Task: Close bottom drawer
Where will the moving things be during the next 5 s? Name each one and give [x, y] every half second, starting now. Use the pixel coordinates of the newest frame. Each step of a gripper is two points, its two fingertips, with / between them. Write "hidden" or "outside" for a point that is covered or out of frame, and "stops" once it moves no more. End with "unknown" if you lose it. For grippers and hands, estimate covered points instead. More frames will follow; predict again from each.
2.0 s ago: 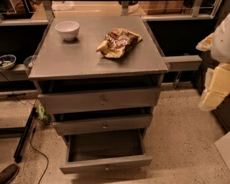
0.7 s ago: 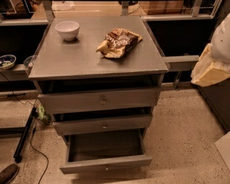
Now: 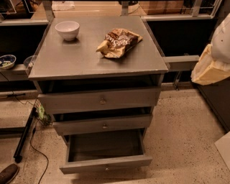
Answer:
robot gripper with yellow fingers: [192, 75]/[193, 80] [191, 76]/[192, 81] [188, 79]/[188, 83] [181, 84]/[182, 88] [175, 89]/[176, 93] [175, 95]/[175, 99] [172, 106]/[173, 109] [171, 116]/[171, 119] [169, 120]/[170, 123] [167, 127]/[168, 130] [165, 134]/[166, 137]

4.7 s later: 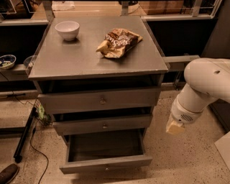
robot gripper with yellow fingers: [167, 129]/[167, 132] [165, 137]/[166, 140] [163, 142]/[164, 145] [162, 147]/[162, 150] [160, 151]/[161, 154] [156, 149]/[157, 152] [154, 151]/[155, 154] [153, 155]/[154, 157] [151, 156]/[151, 159] [150, 158]/[151, 161] [149, 161]/[150, 163]

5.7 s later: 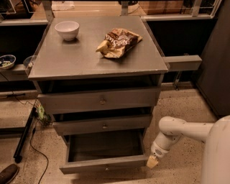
robot gripper with yellow fingers: [147, 164]/[148, 167] [147, 167]/[147, 169] [146, 169]/[147, 172] [145, 170]/[146, 172] [143, 172]/[144, 175] [139, 170]/[140, 173] [138, 170]/[139, 172] [135, 170]/[136, 173] [132, 171]/[133, 173] [131, 170]/[132, 173] [129, 169]/[130, 171]

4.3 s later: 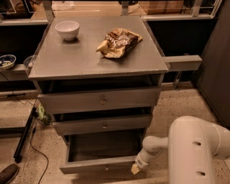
robot gripper with yellow fingers: [132, 171]/[133, 173] [129, 169]/[131, 172] [128, 167]/[129, 170] [127, 166]/[129, 169] [127, 166]/[128, 168] [127, 165]/[128, 168] [126, 164]/[128, 167] [126, 163]/[127, 165] [126, 161]/[125, 166] [126, 159]/[122, 169] [127, 157]/[119, 171]

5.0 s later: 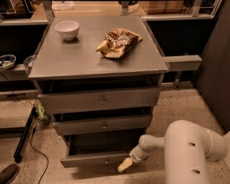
robot gripper with yellow fingers: [127, 157]/[119, 171] [126, 159]/[121, 169] [125, 161]/[124, 167] [125, 162]/[125, 166] [125, 163]/[127, 166] [124, 163]/[126, 165] [124, 162]/[125, 164] [123, 161]/[124, 163] [122, 159]/[124, 162] stops

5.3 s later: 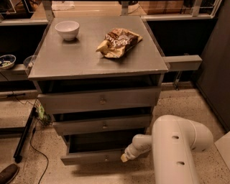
robot gripper with yellow fingers: [122, 158]/[123, 161] [121, 154]/[116, 166] [123, 151]/[115, 167] [120, 156]/[119, 164] [121, 158]/[122, 162] [122, 158]/[123, 161] [121, 158]/[123, 161] [120, 156]/[122, 159] [120, 155]/[121, 158] [120, 154]/[121, 157] [119, 153]/[121, 156]

